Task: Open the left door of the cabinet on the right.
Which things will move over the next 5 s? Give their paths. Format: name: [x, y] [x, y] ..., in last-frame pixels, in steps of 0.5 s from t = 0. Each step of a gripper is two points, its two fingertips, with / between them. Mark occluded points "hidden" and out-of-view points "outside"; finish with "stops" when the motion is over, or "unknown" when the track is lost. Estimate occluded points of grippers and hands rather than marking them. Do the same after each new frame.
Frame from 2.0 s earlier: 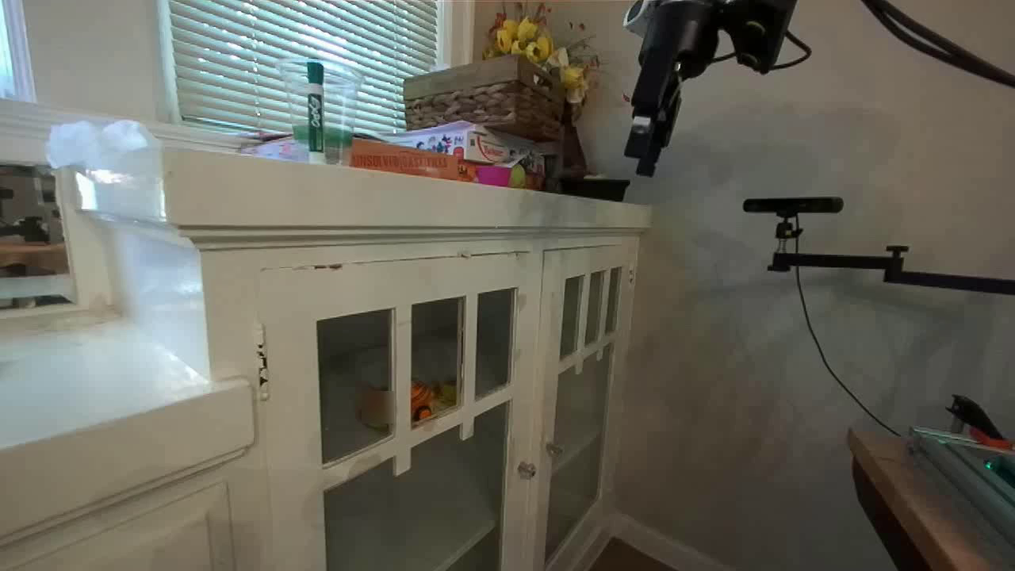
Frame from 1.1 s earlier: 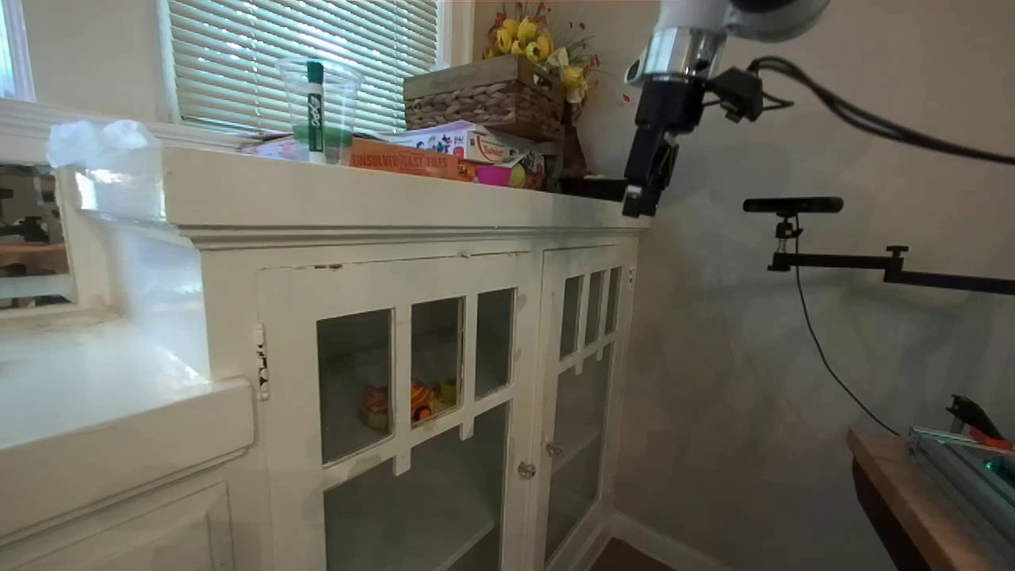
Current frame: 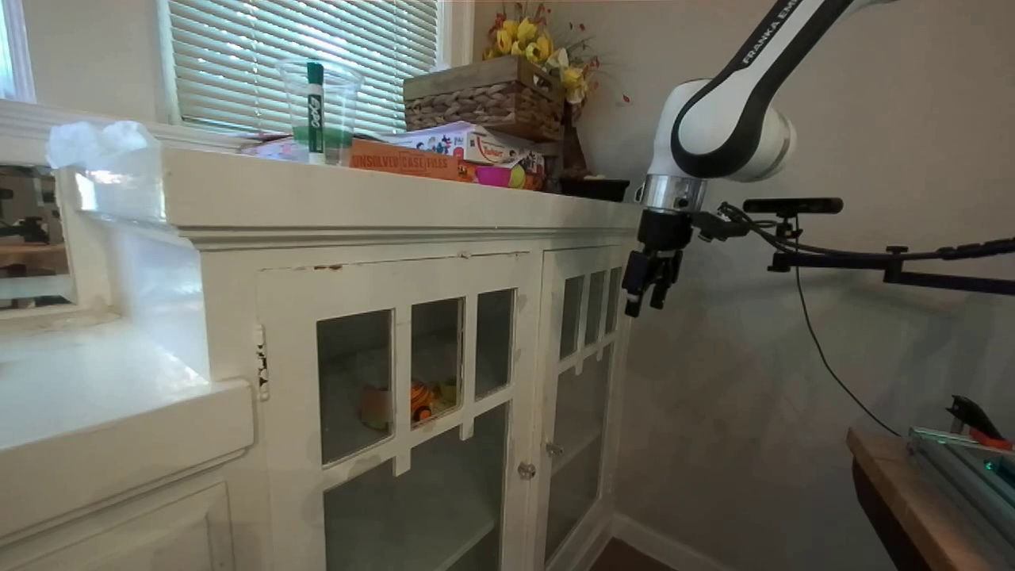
gripper: [656, 305]/[633, 314] [639, 355]/[619, 367] [626, 380]/[606, 395] [620, 381]/[600, 396] [606, 400]/[587, 417] [585, 417]/[569, 437] [570, 432]/[554, 453] [569, 435]/[553, 456] [573, 444]/[556, 466] [561, 453]/[542, 475] [556, 461]/[536, 484]

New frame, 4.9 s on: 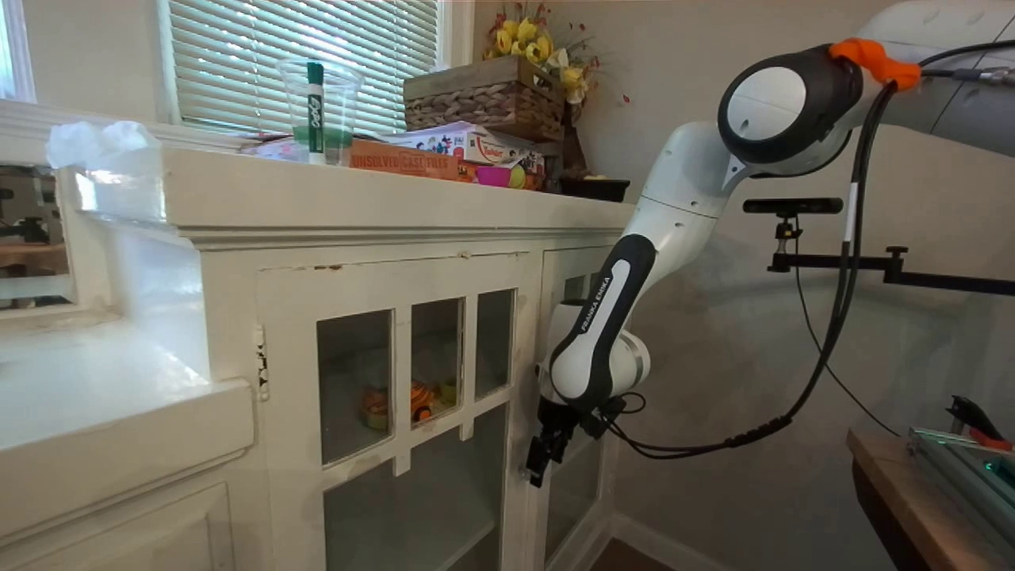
gripper: [557, 461]/[537, 483] [554, 466]/[534, 489] [555, 469]/[535, 492] [555, 470]/[535, 493] [551, 466]/[531, 488] [548, 469]/[531, 487] [542, 477]/[535, 485] [537, 477]/[533, 481] [538, 464]/[523, 480] stops

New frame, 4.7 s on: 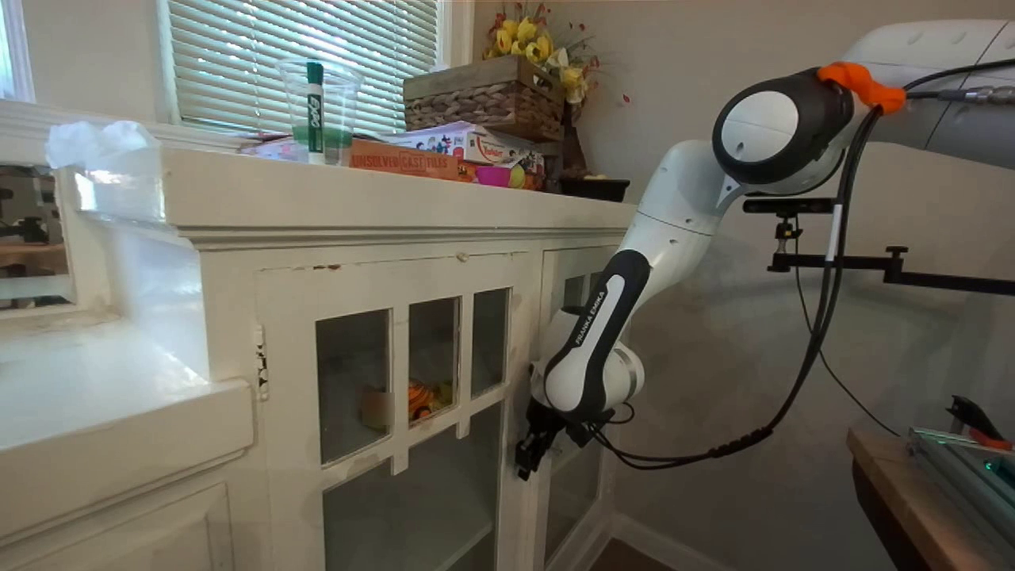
gripper: [532, 468]/[524, 476] [534, 469]/[526, 477] [548, 477]/[541, 486] [539, 539]/[535, 554] [541, 523]/[538, 538] [562, 477]/[554, 489] [575, 451]/[556, 477] [577, 447]/[556, 474] [561, 456]/[538, 481] [550, 462]/[529, 487] [540, 468]/[523, 489]

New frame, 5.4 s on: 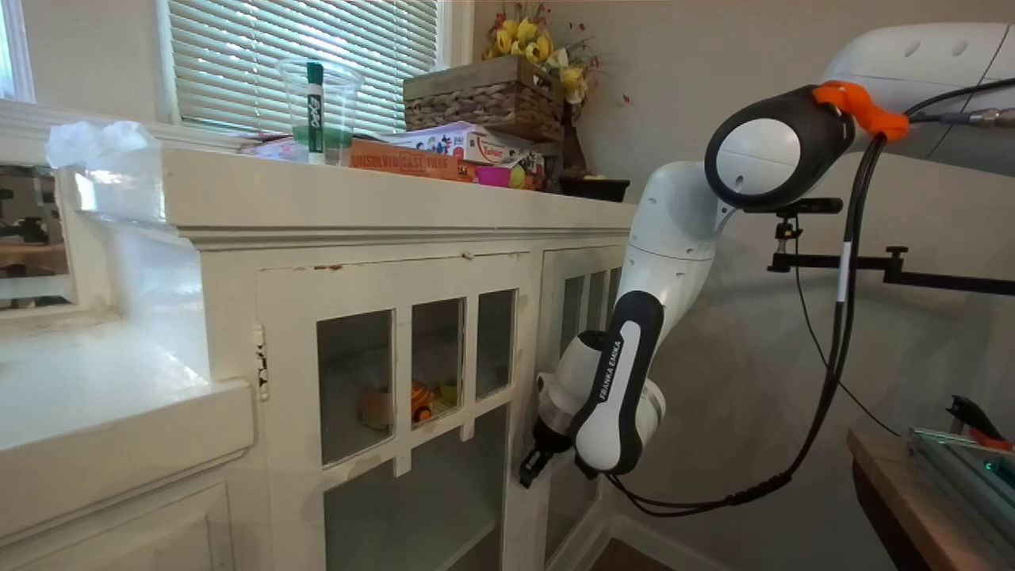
white glass-paned cabinet door: [400, 428] [400, 428] [407, 430] [413, 431] [419, 433] [425, 434] [430, 436] [439, 437] [448, 439] [459, 441] [469, 443]
gripper: [533, 473]/[525, 483] [532, 473]/[525, 483] [541, 479]/[537, 491] [552, 487]/[550, 501] [564, 497]/[563, 511] [577, 507]/[576, 522] [588, 518]/[589, 533] [607, 536]/[609, 554] [630, 563]/outside outside outside

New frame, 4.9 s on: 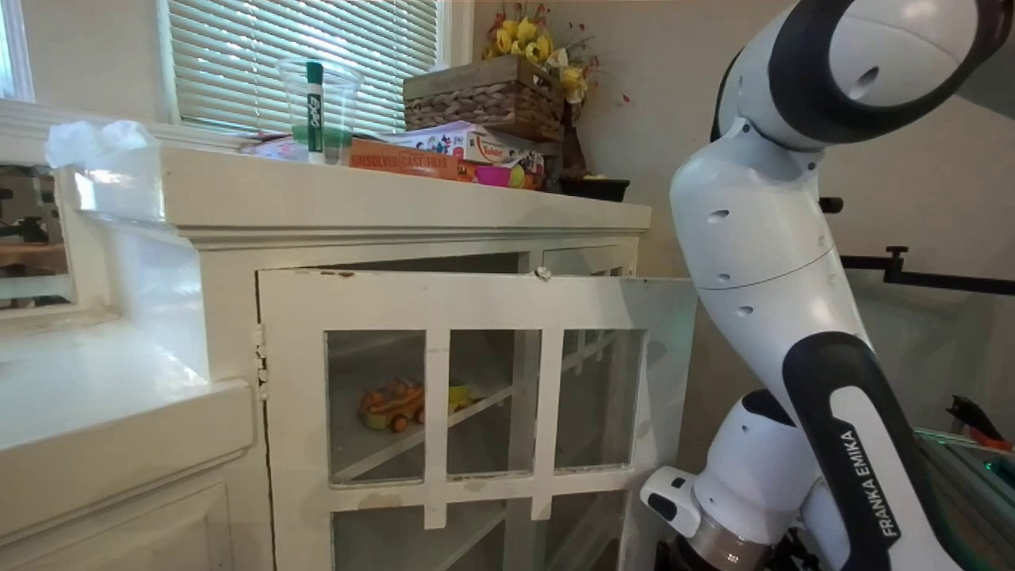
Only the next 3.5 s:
gripper: outside outside outside outside [473, 499]/outside [461, 441]/[489, 514] [453, 315]/[477, 365] [466, 202]/[472, 222]

